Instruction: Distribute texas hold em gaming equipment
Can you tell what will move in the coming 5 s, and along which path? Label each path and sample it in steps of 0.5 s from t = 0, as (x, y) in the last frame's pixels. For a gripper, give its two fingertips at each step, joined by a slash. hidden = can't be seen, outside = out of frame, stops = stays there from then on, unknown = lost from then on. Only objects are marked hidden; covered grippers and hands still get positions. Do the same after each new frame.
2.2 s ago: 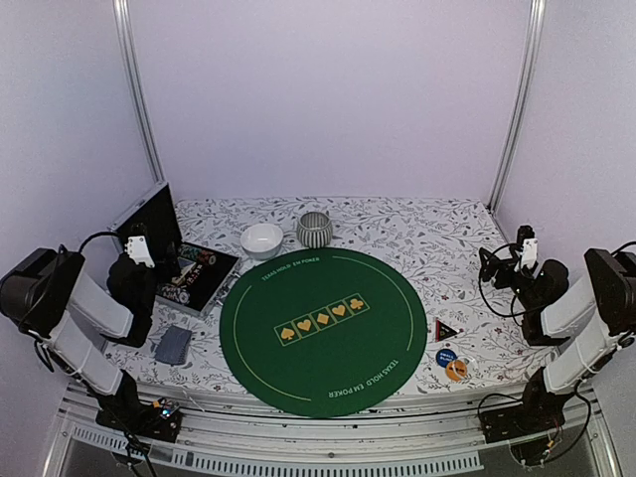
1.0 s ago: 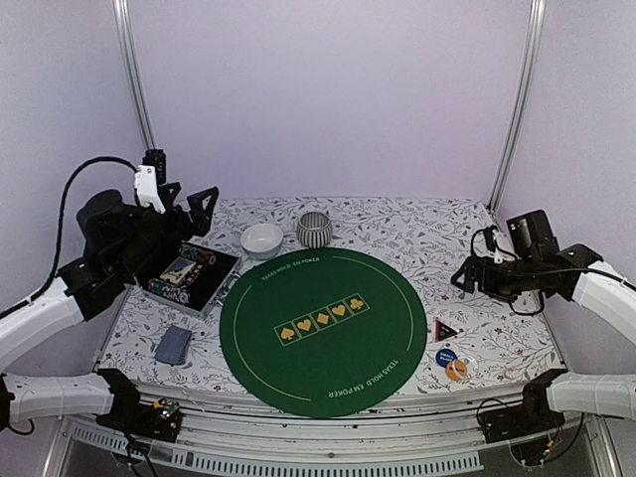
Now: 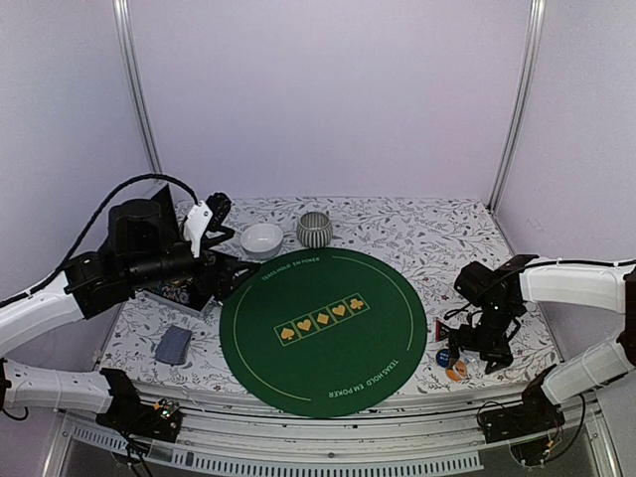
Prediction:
clear round dealer button: (465, 367) (463, 367) (465, 353) (407, 292) (378, 276) (353, 272) (342, 271) stops
robot's left gripper: (235, 234)/(260, 267) (236, 234)/(261, 269) (236, 235)/(261, 270) (232, 236)/(258, 270) (222, 233)/(250, 266) stops
robot's right gripper: (448, 366)/(485, 372) (446, 367)/(474, 371) (451, 356)/(475, 359) (392, 272)/(415, 275) (365, 278)/(386, 277) (343, 269)/(363, 269) (329, 272)/(350, 271) (321, 274)/(354, 270) (388, 294)/(428, 289) (432, 358)/(468, 357) (435, 361)/(462, 358)

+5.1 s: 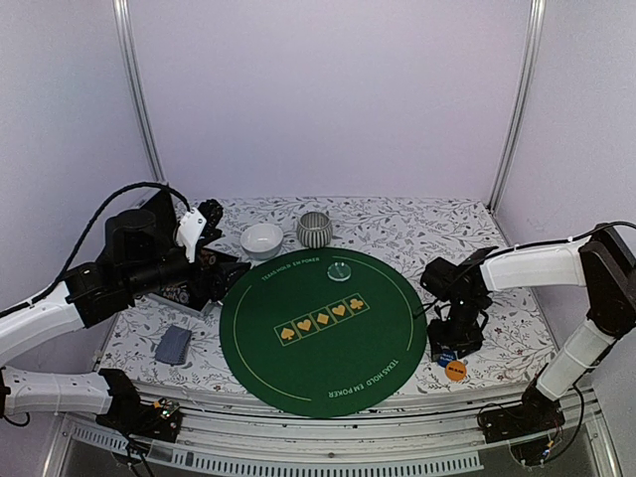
blue small blind button: (446, 358) (446, 358) (446, 359) (448, 360) (451, 361) (446, 357) (438, 357) (433, 360) stops
robot's left gripper: (221, 234)/(249, 265) (221, 234)/(249, 266) (246, 252)/(262, 290) stops
robot's right gripper: (433, 359)/(458, 356) (431, 358)/(455, 355) (435, 359)/(454, 356) (438, 360)/(457, 357) (439, 365)/(463, 363) (442, 365)/(460, 363) (436, 352)/(451, 351) (419, 356)/(449, 351) (424, 368)/(448, 361) (424, 367)/(444, 361) (425, 365)/(442, 361)

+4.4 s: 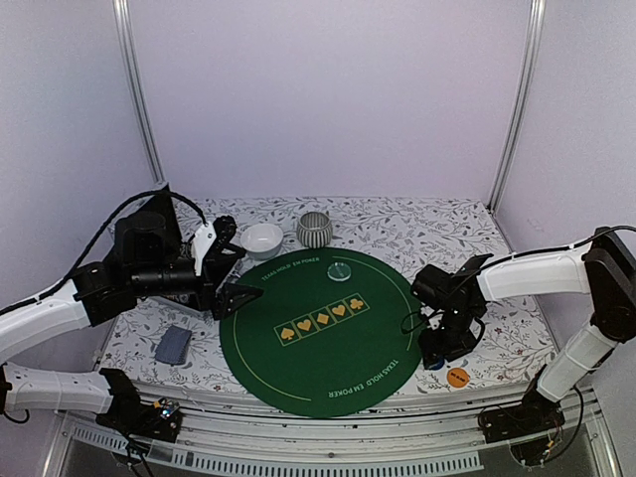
blue small blind button: (433, 361) (432, 360) (433, 359) (433, 359) (435, 359) (432, 354) (421, 340) (289, 338) (217, 336) (199, 336) (199, 336)
robot's left gripper: (245, 253)/(262, 291) (245, 253)/(262, 291) (245, 253)/(262, 291) (245, 253)/(262, 292) (245, 254)/(262, 292) (245, 254)/(262, 292) (245, 254)/(262, 292) (245, 253)/(261, 292) (236, 249)/(258, 281) (202, 308)/(234, 312) (192, 320)/(216, 317)
robot's right gripper: (424, 368)/(446, 361) (424, 365)/(442, 360) (424, 361)/(443, 356) (420, 366)/(447, 358) (423, 363)/(445, 356) (426, 361)/(444, 356) (428, 353)/(447, 349) (366, 330)/(384, 325) (354, 327)/(373, 322) (355, 325)/(374, 318) (365, 328)/(383, 319)

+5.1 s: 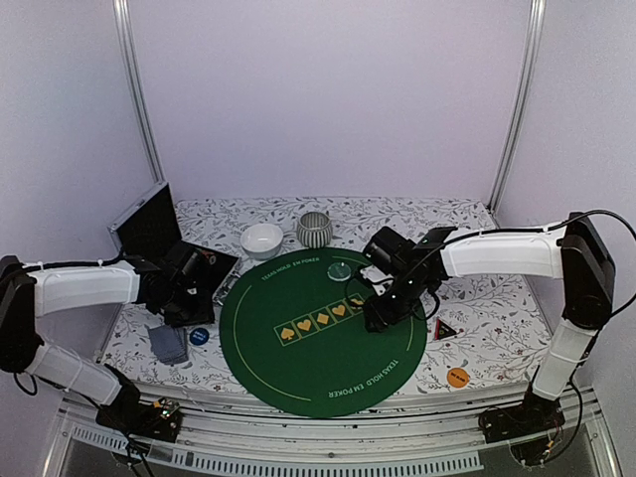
blue small blind button: (199, 336) (203, 339) (208, 342) (213, 345) (213, 345) (214, 345) (216, 360) (219, 378) (210, 381) (202, 385) (202, 386)
robot's left gripper: (193, 320)/(214, 317) (194, 328)/(214, 326) (201, 330)/(218, 328) (202, 344)/(221, 343) (205, 337)/(213, 337) (214, 331)/(216, 331) (222, 350)/(223, 350) (231, 370)/(233, 370) (207, 373)/(233, 377) (193, 377)/(228, 382) (193, 383)/(217, 386)
robot's right gripper: (367, 330)/(386, 321) (373, 325)/(391, 315) (373, 325)/(391, 316) (372, 325)/(390, 316) (374, 327)/(391, 318) (375, 332)/(393, 323) (375, 332)/(392, 323) (377, 335)/(395, 326) (379, 337)/(397, 328) stops

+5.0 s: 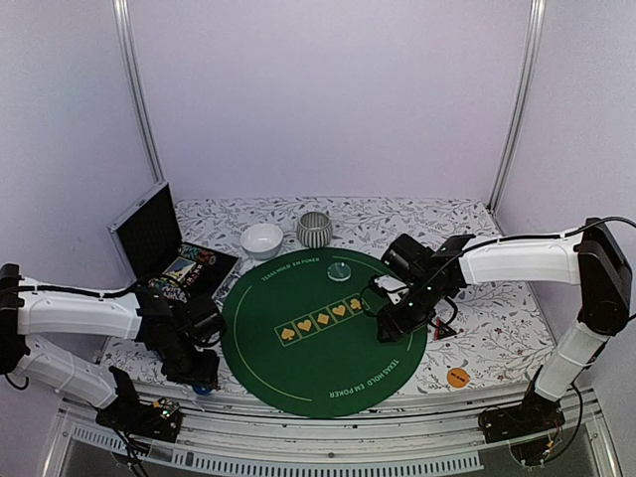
blue small blind button: (202, 386) (232, 404) (233, 404) (233, 404) (234, 404) (234, 404) (234, 405) (235, 405) (237, 406) (240, 408) (241, 408)
robot's left gripper: (194, 383)/(217, 386) (205, 386)/(223, 388) (217, 385)/(233, 386) (215, 400)/(235, 400) (217, 406)/(234, 405) (219, 404)/(234, 403) (220, 406)/(232, 405) (222, 407)/(231, 407) stops
robot's right gripper: (379, 340)/(398, 331) (380, 340)/(398, 331) (370, 340)/(388, 333) (297, 368)/(309, 363) (264, 400)/(275, 397) (248, 411)/(258, 409) (237, 412)/(248, 411) (232, 407)/(243, 405) (238, 407)/(250, 405) (230, 407)/(243, 404) (239, 401)/(250, 398)

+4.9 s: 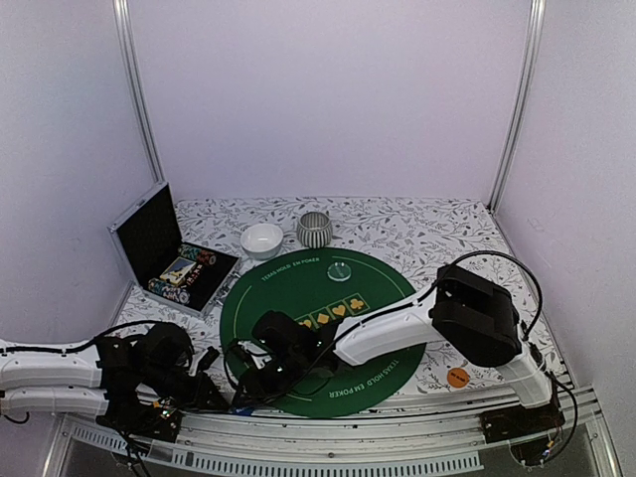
blue small blind button: (241, 408) (241, 408) (241, 408) (239, 408) (238, 407) (236, 406) (235, 406) (234, 405) (229, 405) (225, 405) hidden
robot's left gripper: (223, 410)/(228, 410) (223, 410)/(228, 410) (223, 410)/(228, 410) (224, 410)/(228, 410) (224, 411)/(228, 411) (226, 401)/(229, 401) (217, 406)/(221, 405) (217, 410)/(225, 409) (227, 407)/(232, 406) (210, 408)/(215, 407) (214, 409)/(222, 408)
robot's right gripper: (235, 404)/(246, 401) (235, 394)/(247, 391) (245, 413)/(257, 409) (244, 412)/(257, 408) (237, 413)/(249, 410) (235, 407)/(245, 404) (242, 387)/(252, 384) (240, 412)/(251, 408) (232, 410)/(243, 406) (234, 406)/(245, 402) (229, 406)/(241, 401)

